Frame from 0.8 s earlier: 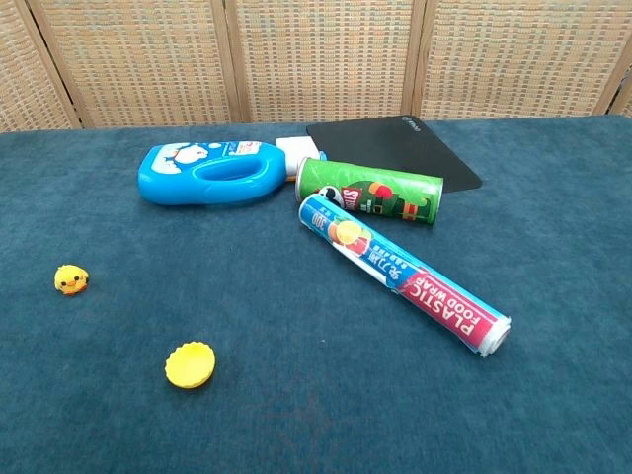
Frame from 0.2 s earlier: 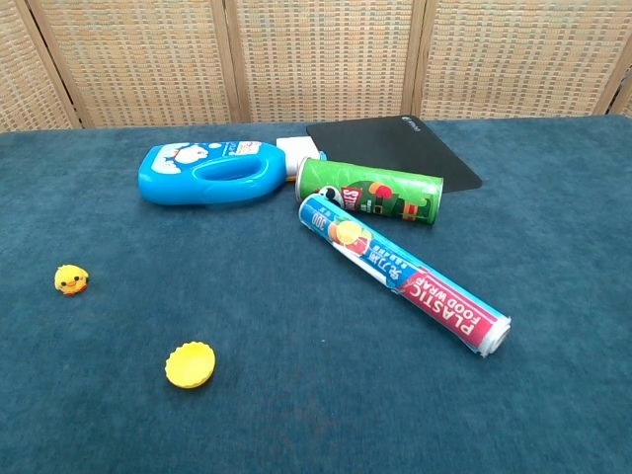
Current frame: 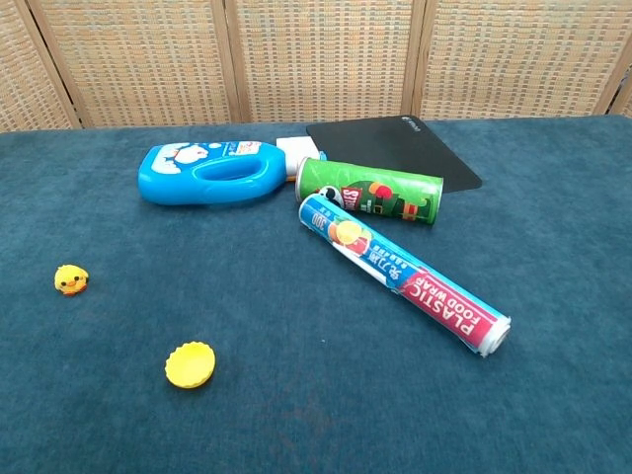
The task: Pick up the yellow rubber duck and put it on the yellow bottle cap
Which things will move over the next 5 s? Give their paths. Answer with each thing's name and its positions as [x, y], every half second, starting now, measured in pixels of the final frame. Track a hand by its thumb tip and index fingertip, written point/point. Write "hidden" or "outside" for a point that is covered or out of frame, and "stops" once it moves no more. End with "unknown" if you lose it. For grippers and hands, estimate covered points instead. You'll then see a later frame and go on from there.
yellow rubber duck: [71, 279] [71, 279] [71, 279] [71, 279] [71, 279] [70, 280] [69, 282] [110, 259] [189, 300] [185, 331] [185, 345]
five-fingered robot hand: outside outside outside [14, 273]/[42, 225] [42, 289]/[67, 246] [58, 295]/[77, 261] [62, 295]/[75, 267] [102, 272]/[116, 242] [178, 317]/[196, 282] [172, 347]/[194, 313] [170, 361]/[195, 327]

